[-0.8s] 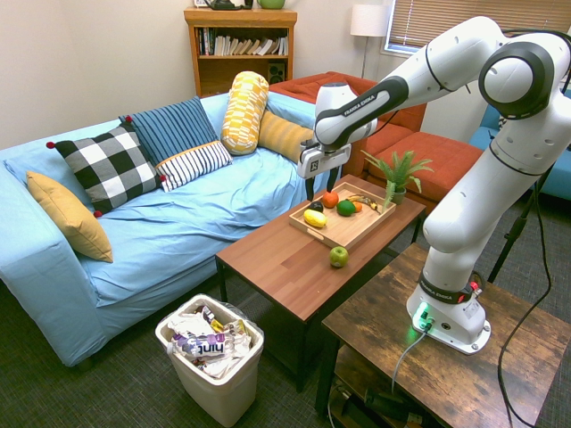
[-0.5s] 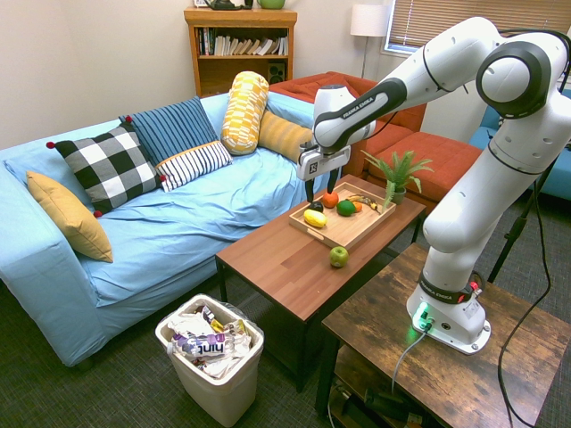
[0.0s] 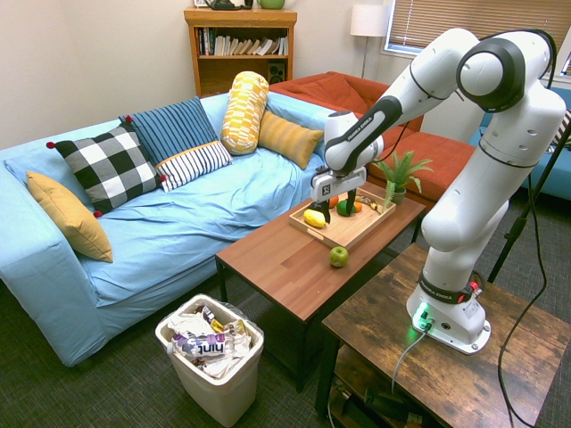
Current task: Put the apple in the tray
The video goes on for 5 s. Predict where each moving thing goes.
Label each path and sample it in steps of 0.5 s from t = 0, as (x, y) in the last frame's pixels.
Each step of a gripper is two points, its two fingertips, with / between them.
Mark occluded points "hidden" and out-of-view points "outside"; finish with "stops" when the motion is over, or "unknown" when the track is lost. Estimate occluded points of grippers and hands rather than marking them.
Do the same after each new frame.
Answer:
green apple: (338, 257) (338, 257) (338, 257) (338, 257) (338, 257) (338, 251) (342, 233) (347, 216) (345, 220) (342, 221) (339, 221)
robot gripper: (327, 223)/(348, 215) (331, 244)/(352, 236) (332, 257)/(353, 249) (327, 259)/(349, 253) (327, 261)/(348, 255) (328, 255)/(347, 250) (333, 237)/(351, 233) (339, 219)/(357, 216) (338, 223)/(354, 220) (334, 222)/(352, 220) (330, 222)/(351, 220)

